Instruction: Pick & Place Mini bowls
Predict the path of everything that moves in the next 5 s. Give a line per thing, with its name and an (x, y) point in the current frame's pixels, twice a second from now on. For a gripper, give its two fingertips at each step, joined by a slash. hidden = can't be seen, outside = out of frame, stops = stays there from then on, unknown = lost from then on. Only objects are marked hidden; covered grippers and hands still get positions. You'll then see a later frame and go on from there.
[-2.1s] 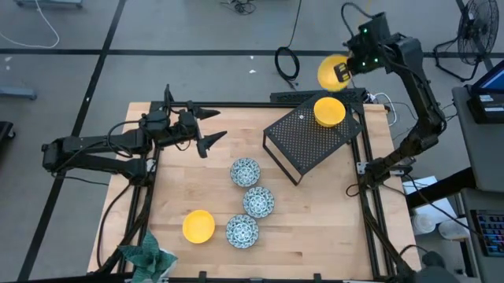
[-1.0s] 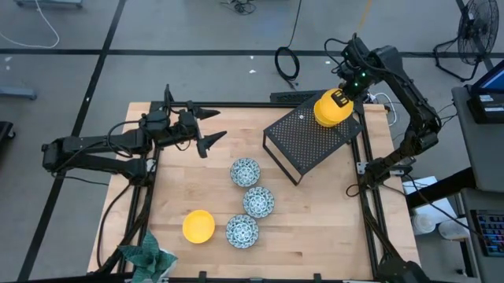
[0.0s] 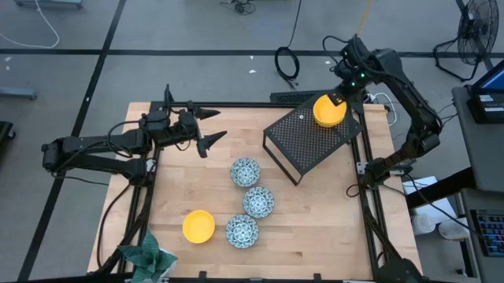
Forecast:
robot's left gripper: (221, 112)/(227, 131) (221, 112)/(227, 131) (221, 112)/(227, 131) (221, 112)/(227, 131) (221, 112)/(227, 131) (221, 112)/(227, 131) (221, 112)/(227, 131) (225, 122)/(229, 135) (233, 139)/(234, 154) (225, 187)/(231, 203) (192, 210)/(204, 225)
robot's right gripper: (337, 97)/(343, 93) (338, 99)/(341, 96) (332, 109)/(332, 108) (330, 105)/(330, 105) (321, 99)/(321, 99) (319, 109)/(319, 109) (314, 126)/(314, 126) (311, 137)/(311, 137) stops

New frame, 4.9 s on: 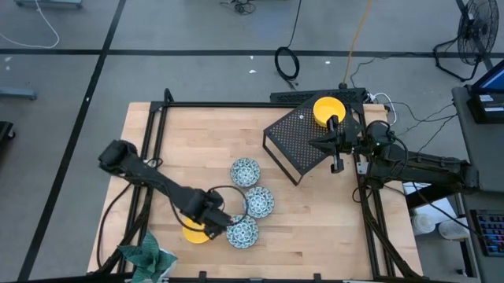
yellow mini bowl: (198, 226) (198, 226) (205, 209) (210, 200) (211, 200) (211, 200) (211, 200) (205, 202) (204, 195) (220, 158) (244, 122)
robot's left gripper: (196, 210)/(208, 225) (195, 209)/(206, 223) (203, 177)/(214, 191) (202, 182)/(215, 195) (190, 191)/(204, 201) (184, 198)/(201, 203) (185, 200)/(202, 203) (185, 204)/(191, 205) (191, 193)/(191, 194) (214, 147)/(214, 147) (224, 109)/(224, 109)

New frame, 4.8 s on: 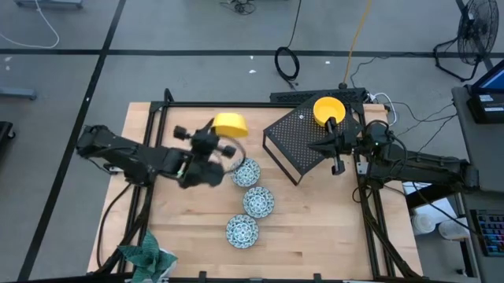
yellow mini bowl: (230, 125) (264, 118) (280, 124) (283, 119) (285, 119) (286, 121) (287, 115) (302, 106) (317, 98) (329, 92) (330, 99)
robot's left gripper: (215, 117)/(215, 117) (253, 103)/(253, 103) (265, 108)/(265, 108) (272, 111)/(272, 111) (271, 115)/(273, 117) (283, 163)/(284, 170) (271, 146)/(271, 153) (252, 124)/(253, 130) (248, 135)/(248, 142) stops
robot's right gripper: (309, 144)/(309, 144) (300, 146)/(300, 139) (293, 143)/(300, 125) (288, 127)/(298, 113) (296, 116)/(298, 114) (297, 116)/(297, 116) (297, 96)/(297, 96) (313, 66)/(313, 66) (331, 69)/(331, 69) (339, 88)/(339, 88) (340, 98)/(340, 98)

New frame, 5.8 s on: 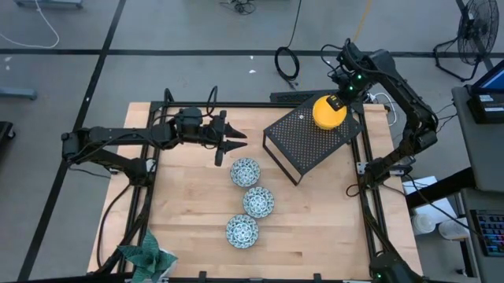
robot's left gripper: (247, 137)/(247, 144) (247, 137)/(247, 144) (247, 137)/(247, 144) (247, 137)/(247, 144) (248, 139)/(247, 145) (249, 144)/(248, 151) (239, 151)/(240, 156) (229, 159)/(234, 166) (227, 166)/(235, 173) (228, 168)/(235, 174) (231, 171)/(232, 172)
robot's right gripper: (338, 104)/(339, 104) (345, 102)/(351, 98) (348, 81)/(356, 76) (351, 90)/(357, 83) (331, 130)/(328, 121) (321, 182)/(314, 172) (309, 178)/(306, 167) (307, 172)/(305, 161) stops

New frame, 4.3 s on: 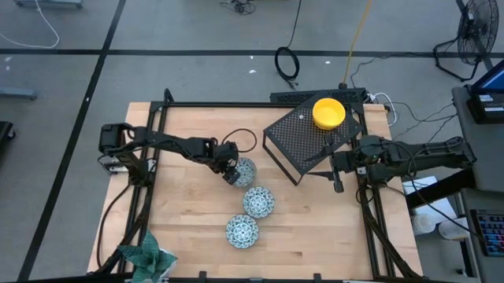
teal patterned bowl: (242, 172) (240, 175) (239, 177) (243, 171) (252, 160) (266, 141) (280, 131) (287, 134) (290, 138) (294, 137) (298, 136)
robot's left gripper: (227, 169)/(233, 175) (230, 170)/(233, 173) (232, 171)/(232, 171) (235, 161)/(235, 161) (251, 151)/(252, 151) (262, 124)/(262, 125) (276, 121)/(277, 121) (283, 128)/(284, 128) (284, 129)/(284, 130) (287, 130)/(288, 130) (286, 129)/(289, 133)
robot's right gripper: (307, 172)/(305, 161) (307, 172)/(305, 161) (307, 172)/(305, 161) (319, 170)/(317, 159) (330, 168)/(328, 158) (331, 167)/(329, 157) (331, 167)/(329, 157) (331, 167)/(329, 157) (325, 157)/(325, 147) stops

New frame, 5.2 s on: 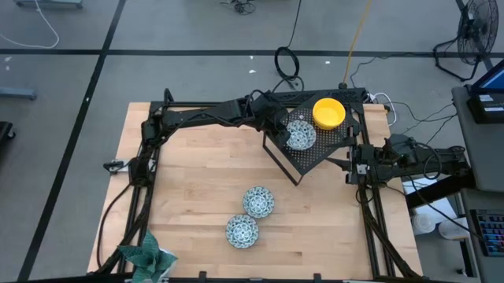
teal patterned bowl: (258, 202) (258, 202) (258, 202) (258, 202) (258, 202) (258, 202) (257, 201) (256, 198) (260, 167) (273, 141) (269, 131)
robot's left gripper: (285, 128)/(290, 134) (284, 122)/(290, 130) (268, 151)/(270, 161) (244, 173)/(249, 185) (238, 184)/(245, 193) (240, 192)/(247, 201) (241, 192)/(248, 201) (247, 192)/(247, 192) (254, 157)/(254, 157) (263, 126)/(263, 126) (257, 119)/(257, 120)
robot's right gripper: (325, 157)/(325, 147) (325, 157)/(325, 147) (325, 157)/(325, 147) (325, 157)/(325, 147) (325, 157)/(325, 147) (325, 157)/(325, 147) (325, 157)/(325, 147) (325, 157)/(325, 147) (323, 157)/(323, 147) (295, 146)/(298, 137) (287, 149)/(295, 131)

